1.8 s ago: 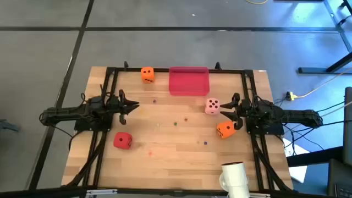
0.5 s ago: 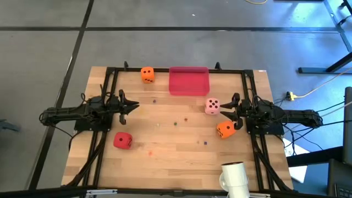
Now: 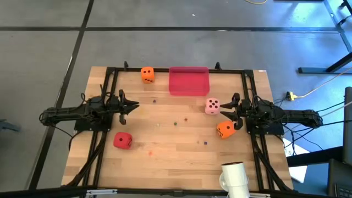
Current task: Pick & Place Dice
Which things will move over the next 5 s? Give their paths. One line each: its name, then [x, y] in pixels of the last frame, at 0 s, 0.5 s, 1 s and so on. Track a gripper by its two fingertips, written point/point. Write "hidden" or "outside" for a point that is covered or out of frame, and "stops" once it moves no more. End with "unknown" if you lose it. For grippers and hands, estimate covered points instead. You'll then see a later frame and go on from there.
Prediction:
robot's left gripper: [140, 105]/[140, 107] [140, 105]/[140, 107] [140, 105]/[140, 107] [140, 105]/[140, 107] [140, 105]/[140, 107] [140, 105]/[140, 107] [140, 104]/[140, 106] [139, 102]/[139, 104] [136, 95]/[136, 96] [130, 83]/[135, 88] [139, 69]/[145, 78]
robot's right gripper: [220, 112]/[220, 106] [220, 112]/[220, 106] [220, 112]/[220, 106] [220, 112]/[220, 106] [220, 112]/[220, 106] [220, 112]/[220, 106] [220, 112]/[220, 106] [221, 110]/[220, 105] [243, 79]/[247, 79] [248, 75]/[251, 76] [234, 67]/[238, 64]

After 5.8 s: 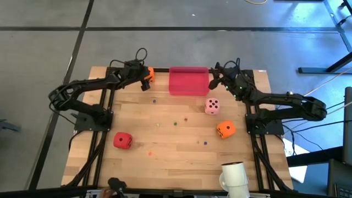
robot's left gripper: [148, 68]/[152, 76] [146, 66]/[150, 75] [139, 63]/[145, 74] [140, 64]/[145, 76] [145, 58]/[152, 71] [144, 59]/[149, 70] [148, 65]/[152, 76] stops

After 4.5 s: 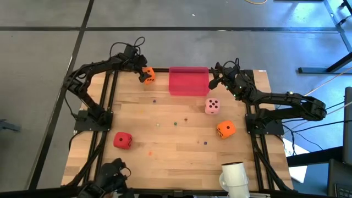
orange die: [148, 75] [147, 75] [147, 75] [147, 75] [147, 75] [147, 75] [147, 76] [164, 72] [176, 73] stops
robot's left gripper: [146, 67]/[151, 76] [147, 67]/[151, 77] [145, 66]/[149, 77] [146, 67]/[149, 78] [145, 68]/[148, 78] [146, 70]/[149, 80] [147, 71]/[150, 81] [163, 66]/[165, 78] [175, 66]/[177, 79] stops
robot's right gripper: [211, 68]/[216, 65] [211, 68]/[216, 65] [211, 68]/[216, 65] [211, 68]/[216, 65] [211, 68]/[216, 65] [211, 68]/[216, 65] [211, 68]/[216, 65] [211, 68]/[216, 65] [207, 70]/[211, 66] [190, 74]/[193, 70] [178, 69]/[178, 69]

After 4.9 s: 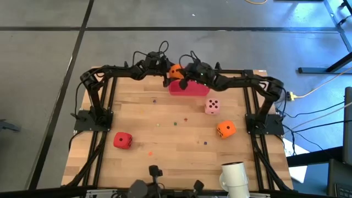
orange die: [177, 72] [175, 70] [177, 83] [178, 82] [178, 81] [178, 81] [179, 81] [177, 77] stops
robot's left gripper: [176, 66]/[178, 78] [175, 65]/[178, 77] [176, 64]/[179, 76] [178, 68]/[179, 80] [182, 78]/[182, 90] [179, 77]/[180, 89] [177, 73]/[178, 86] [171, 66]/[174, 78] [170, 64]/[173, 76] [165, 65]/[169, 78] [149, 85]/[151, 97]
robot's right gripper: [178, 69]/[178, 69] [176, 72]/[176, 72] [179, 71]/[179, 71] [187, 73]/[187, 73] [190, 83]/[190, 83] [191, 86]/[191, 86] [189, 93]/[189, 93] [189, 93]/[189, 93] [189, 92]/[189, 92] [189, 88]/[189, 88] [187, 89]/[187, 89]

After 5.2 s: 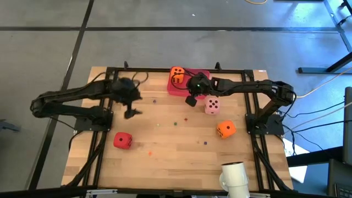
robot's left gripper: [142, 100]/[142, 113] [134, 121]/[130, 135] [128, 132]/[124, 147] [125, 132]/[121, 147] [124, 133]/[121, 148] [124, 132]/[121, 147] [124, 131]/[122, 146] [124, 134]/[122, 149] [126, 139]/[122, 154] [118, 138]/[117, 152] [118, 138]/[118, 152]

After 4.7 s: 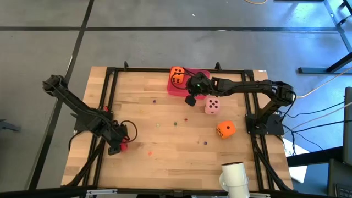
red die: [119, 144] [123, 146] [140, 125] [158, 104] [171, 87] stops
robot's left gripper: [117, 139]/[116, 153] [123, 139]/[122, 153] [139, 120]/[140, 135] [157, 92]/[161, 107] [170, 76]/[174, 89] [174, 77]/[176, 90] [173, 76]/[175, 88] [172, 75]/[175, 88] [170, 74]/[172, 87] [160, 75]/[162, 88] [157, 75]/[159, 89]
robot's right gripper: [186, 89]/[186, 88] [186, 89]/[186, 88] [186, 88]/[186, 88] [191, 83]/[191, 82] [191, 80]/[191, 80] [178, 80]/[179, 80] [174, 81]/[174, 81] [177, 80]/[177, 79] [182, 78]/[182, 78] [190, 80]/[190, 80] [189, 75]/[189, 75]

